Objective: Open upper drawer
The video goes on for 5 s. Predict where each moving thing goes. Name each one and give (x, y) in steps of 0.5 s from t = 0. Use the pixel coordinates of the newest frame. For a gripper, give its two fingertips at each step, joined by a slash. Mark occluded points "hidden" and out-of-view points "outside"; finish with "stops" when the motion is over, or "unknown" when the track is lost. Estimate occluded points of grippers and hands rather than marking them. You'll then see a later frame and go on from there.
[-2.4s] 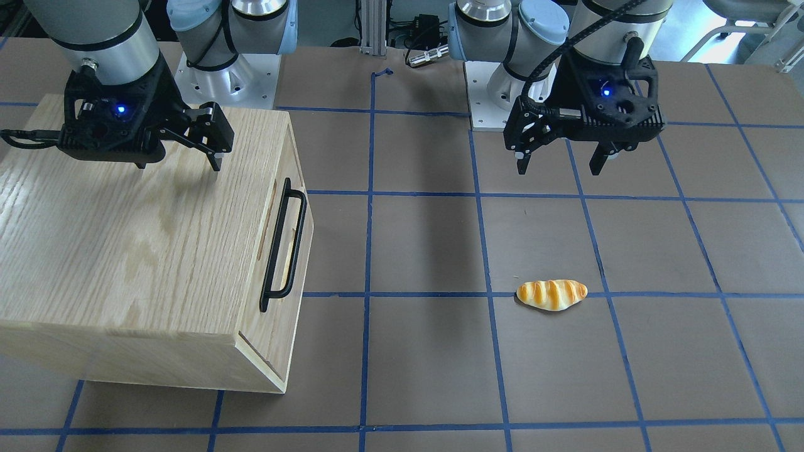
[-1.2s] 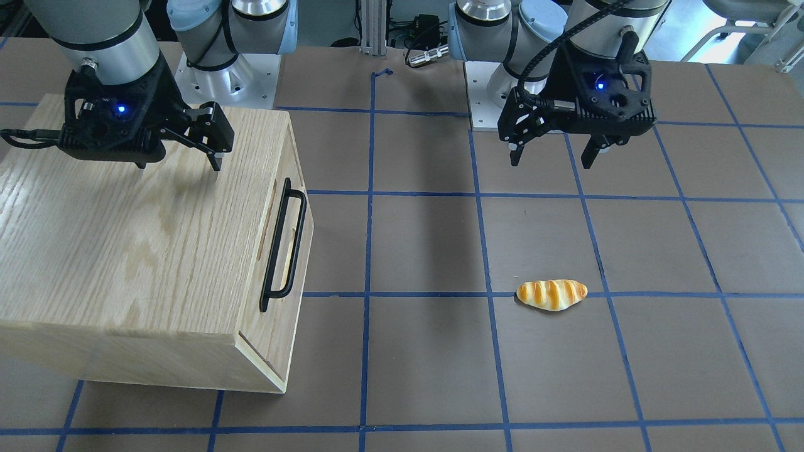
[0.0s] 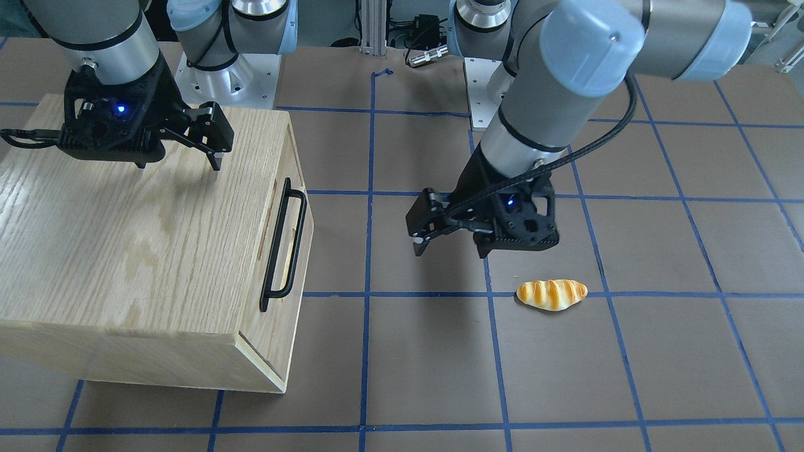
wooden drawer with black handle: (168, 252) (168, 252) (168, 252) (168, 252) (168, 252) (168, 252) (168, 252) (168, 252) (179, 252) (193, 252) (208, 252)
robot's left gripper: (480, 252)/(422, 251) (404, 278)/(346, 277) (366, 270)/(307, 266) (357, 269)/(299, 263) (350, 265)/(292, 259) (349, 265)/(292, 259) (344, 262)/(287, 255) (345, 263)/(288, 256) (350, 261)/(295, 253) (366, 263)/(310, 254) (392, 275)/(337, 265)

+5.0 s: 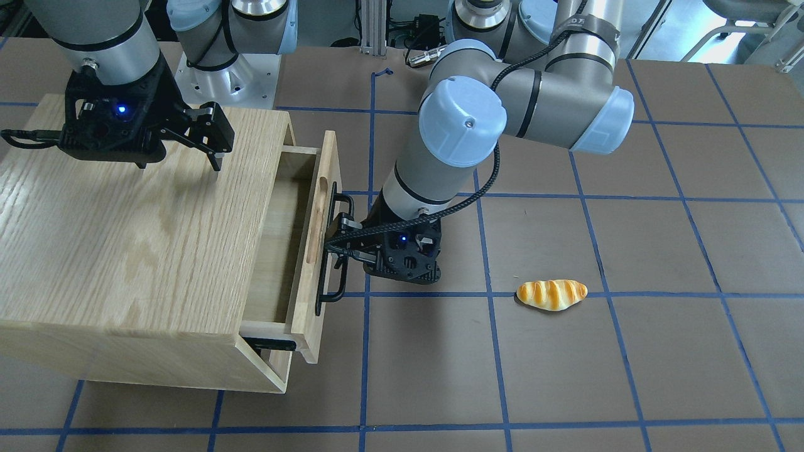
wooden drawer with black handle: (209, 252) (249, 253) (289, 254) (309, 254) (325, 255) (334, 255) (343, 255) stops
robot's left gripper: (393, 275)/(338, 266) (430, 281)/(376, 273) (466, 283)/(414, 280) (487, 284)/(435, 282) (502, 285)/(451, 285) (520, 286)/(470, 287) (524, 278)/(473, 278) (562, 236)/(504, 235) (595, 179)/(531, 177) (598, 163)/(533, 159) (599, 163)/(533, 158)

